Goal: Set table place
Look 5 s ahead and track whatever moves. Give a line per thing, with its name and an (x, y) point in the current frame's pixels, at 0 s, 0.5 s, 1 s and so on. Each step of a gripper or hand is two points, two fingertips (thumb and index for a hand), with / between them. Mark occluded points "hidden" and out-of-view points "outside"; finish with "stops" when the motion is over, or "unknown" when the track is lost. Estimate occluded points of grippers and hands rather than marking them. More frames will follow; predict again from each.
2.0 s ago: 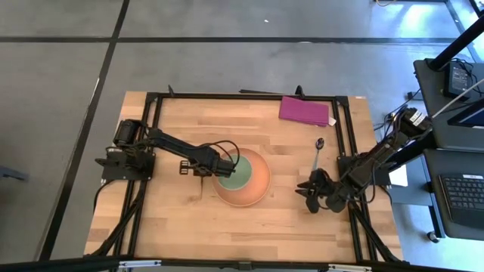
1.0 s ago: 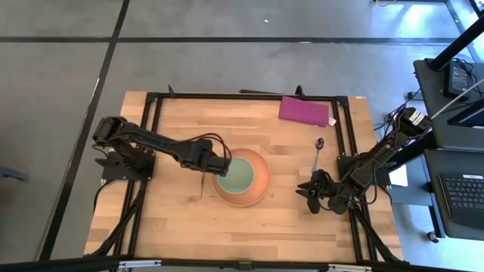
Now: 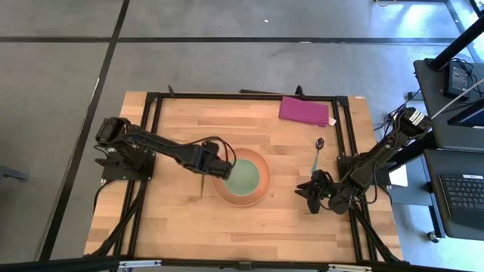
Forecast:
robot's left gripper: (214, 164)/(216, 164) (211, 136)/(213, 138) (209, 129)/(211, 131) (211, 128)/(213, 129) (228, 154)/(228, 155) (240, 166)/(240, 167) stops
robot's right gripper: (295, 192)/(297, 188) (290, 184)/(292, 180) (286, 180)/(288, 177) (282, 172)/(283, 169) (281, 171)/(281, 170) (288, 179)/(289, 176) (306, 164)/(310, 162) (312, 157)/(315, 157) (316, 157)/(320, 156) (315, 156)/(319, 156) (314, 153)/(314, 153)

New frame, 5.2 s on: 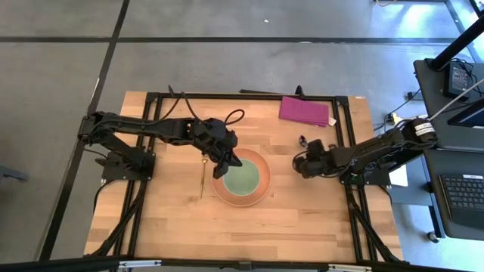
spoon with blue handle: (309, 152) (281, 158) (257, 175) (251, 178) (248, 181) stops
robot's left gripper: (241, 165)/(241, 165) (233, 156)/(233, 157) (221, 141)/(220, 141) (219, 143)/(219, 144) (219, 142)/(219, 143) (219, 143)/(219, 143) (219, 143)/(219, 143) (192, 140)/(191, 141) (168, 135)/(168, 137) (134, 125)/(133, 127) (154, 157)/(152, 159)
robot's right gripper: (308, 153)/(308, 153) (280, 159)/(280, 158) (252, 182)/(252, 182) (251, 178)/(251, 178) (247, 182)/(248, 182) (246, 184)/(246, 183) (246, 182)/(246, 178) (275, 161)/(276, 157) (310, 149)/(310, 145) (314, 155)/(315, 151) (313, 180)/(311, 176)

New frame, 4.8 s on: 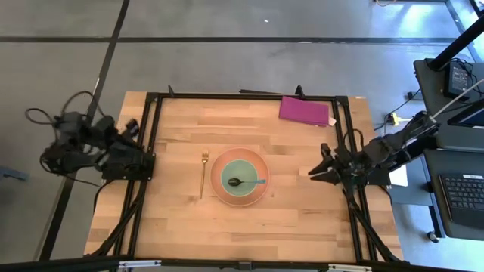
robot's left gripper: (143, 148)/(142, 150) (168, 165)/(168, 166) (170, 164)/(170, 164) (184, 158)/(183, 160) (184, 159)/(183, 162) (189, 150)/(188, 154) (192, 154)/(191, 156) stops
robot's right gripper: (311, 178)/(309, 174) (317, 183)/(314, 179) (312, 176)/(310, 173) (307, 167)/(306, 164) (304, 159)/(304, 155) (303, 155)/(303, 151) stops

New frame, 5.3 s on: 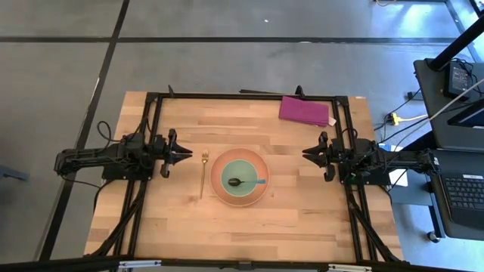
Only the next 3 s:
human hand: outside outside (44, 165)/(48, 172) (44, 65)/(46, 73) (65, 45)/(63, 51) outside outside

